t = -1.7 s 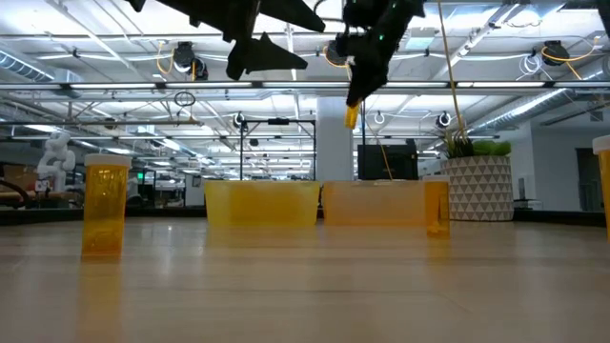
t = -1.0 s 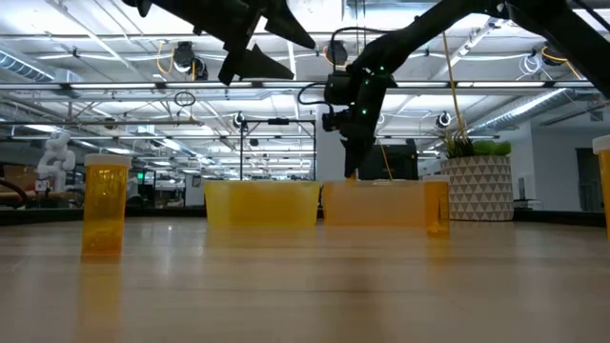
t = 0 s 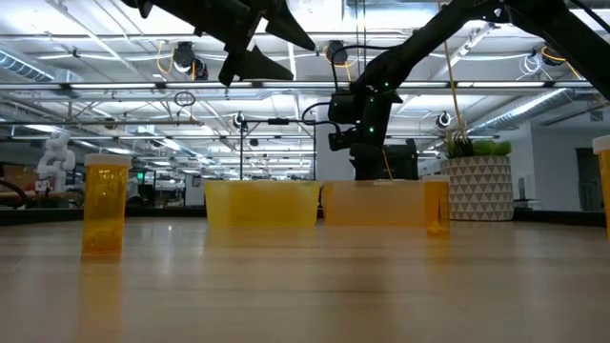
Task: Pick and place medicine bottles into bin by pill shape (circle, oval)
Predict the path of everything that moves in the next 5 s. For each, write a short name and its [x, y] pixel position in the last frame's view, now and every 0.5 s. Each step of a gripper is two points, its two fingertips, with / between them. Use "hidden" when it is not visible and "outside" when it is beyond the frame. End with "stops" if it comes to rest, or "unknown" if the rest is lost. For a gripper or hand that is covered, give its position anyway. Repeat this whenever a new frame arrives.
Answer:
amber medicine bottle: [437, 206] [437, 206] [437, 206] [437, 206] [437, 206] [437, 206] [437, 206] [437, 206] [437, 206] [437, 206] [430, 193]
robot's left gripper: [295, 77]/[315, 48] [295, 77]/[315, 48] [297, 76]/[316, 46] [302, 67]/[318, 30] [294, 50]/outside [273, 43]/outside [270, 45]/outside [270, 46]/outside [271, 50]/outside stops
robot's right gripper: [360, 203]/[361, 203] [362, 196]/[365, 195] [373, 124]/[379, 131] [398, 50]/[401, 73] [446, 32]/[434, 65] [458, 116]/[433, 134] [444, 171]/[423, 179] [442, 191]/[425, 195] [445, 199]/[427, 202] [438, 198]/[426, 201] [436, 193]/[427, 196]

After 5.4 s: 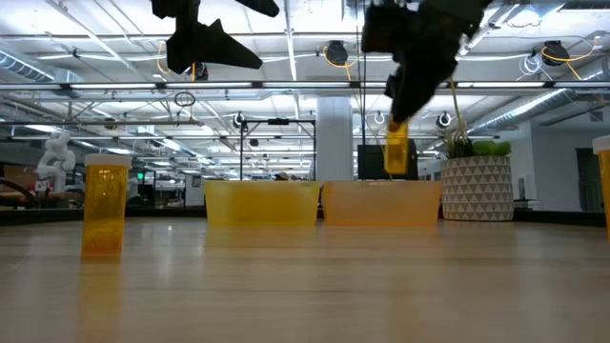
amber medicine bottle: [396, 145] [361, 78] [371, 99] [384, 122] [396, 166] [397, 183] hidden hidden hidden hidden hidden
robot's left gripper: [262, 64]/[277, 13] [262, 63]/[277, 11] [265, 69]/[282, 23] [272, 83]/[292, 43] [276, 90]/[297, 53] [277, 96]/[299, 62] [277, 100]/[300, 69] [277, 100]/[300, 69] [278, 101]/[300, 70] [276, 85]/[295, 45] [217, 55]/[222, 1]
robot's right gripper: [397, 138]/[393, 146] [361, 74]/[361, 83] [369, 93]/[371, 99] [382, 119]/[385, 122] [392, 161]/[396, 163] [395, 179]/[398, 180] [393, 194]/[396, 195] [393, 201]/[396, 202] [389, 196]/[394, 199] [397, 170]/[404, 176] [397, 93]/[403, 110]

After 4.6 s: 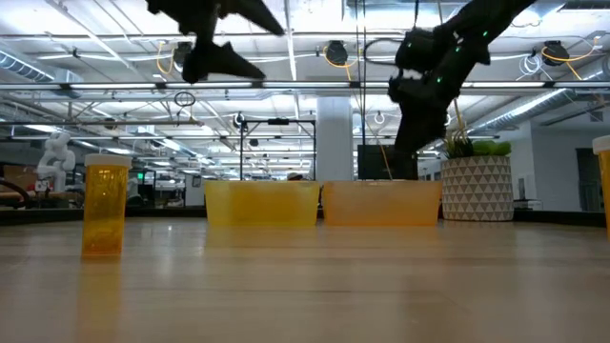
amber medicine bottle: [105, 206] [105, 206] [105, 206] [105, 206] [105, 206] [105, 206] [105, 206] [105, 206] [104, 205] [104, 204] [126, 152]
robot's left gripper: [267, 78]/[284, 36] [208, 48]/outside [152, 29]/outside [136, 39]/outside [127, 58]/outside [125, 138]/[73, 111] [114, 203]/[64, 203] [131, 220]/[85, 224] [130, 252]/[80, 268] [130, 256]/[109, 264] [139, 229]/[122, 230]
robot's right gripper: [396, 158]/[404, 165] [400, 74]/[404, 95] outside/[417, 36] outside outside outside outside outside outside outside/[442, 20] outside

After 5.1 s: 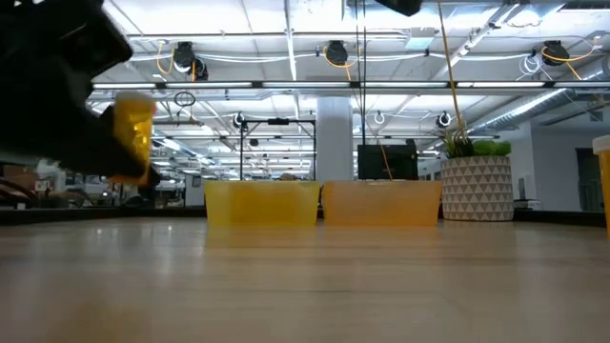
amber medicine bottle: [132, 138] [176, 51] [200, 46] [211, 45] [214, 46] [220, 42] [227, 36] [287, 45] [340, 113] [358, 172] hidden
robot's left gripper: [156, 185]/[141, 179] [200, 84]/[190, 64] [215, 85]/[208, 69] [228, 79]/[223, 63] [232, 82]/[227, 66] [232, 82]/[227, 66] [227, 94]/[222, 70] [211, 112]/[205, 67] [228, 89]/[227, 40] [243, 83]/[247, 32] [255, 89]/[263, 44]
robot's right gripper: outside outside/[231, 17] outside/[214, 21] [208, 13]/[223, 56] [200, 28]/[214, 64] [201, 34]/[210, 56] [215, 39]/[222, 58] [277, 37]/[280, 51] [335, 111]/[338, 117] [352, 166]/[356, 169] [351, 194]/[354, 195]

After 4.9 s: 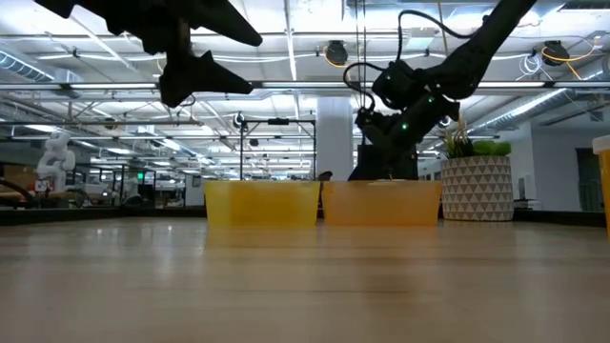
amber medicine bottle: [608, 200] [608, 200] [608, 200] [608, 200] [608, 200] [608, 200] [608, 200] [608, 200] [606, 205] [604, 195] [535, 139]
robot's left gripper: [252, 88]/[260, 43] [258, 90]/[267, 46] [258, 89]/[267, 47] [257, 91]/[265, 49] [248, 80]/[250, 29] [228, 65]/[221, 1] [209, 81]/[202, 19] [204, 92]/[198, 35] stops
robot's right gripper: [350, 189]/[354, 190] [353, 199]/[358, 201] [357, 169]/[365, 174] [400, 74]/[405, 96] outside/[464, 25] outside outside/[568, 73] outside/[577, 162] outside/[548, 181] outside/[580, 204] [559, 122]/[523, 139]

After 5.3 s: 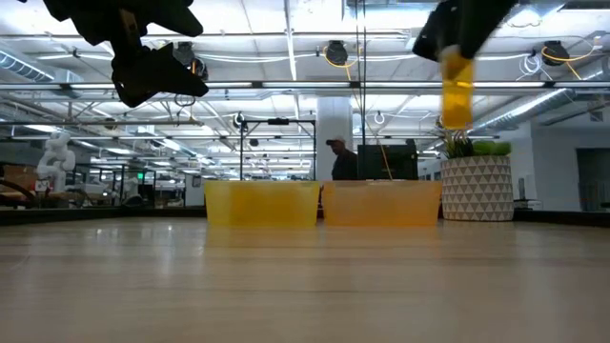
amber medicine bottle: [457, 88] [434, 121] [411, 154] [397, 187] hidden hidden hidden hidden hidden hidden hidden
robot's left gripper: [206, 90]/[198, 34] [220, 83]/[212, 29] [258, 77]/[262, 30] [264, 79]/[270, 34] [264, 79]/[270, 35] [260, 42]/[263, 0] outside [177, 37]/[177, 37] [161, 76]/[161, 76] [149, 75]/[149, 75] [148, 83]/[148, 83]
robot's right gripper: [465, 80]/[451, 96] [418, 104]/[415, 113] [408, 145]/[406, 148] [396, 186]/[395, 188] [393, 198]/[392, 200] [384, 142]/[384, 149] [385, 60]/[385, 61] [421, 74]/[421, 74] [454, 96]/[454, 96] [473, 93]/[473, 93] [473, 98]/[473, 98]

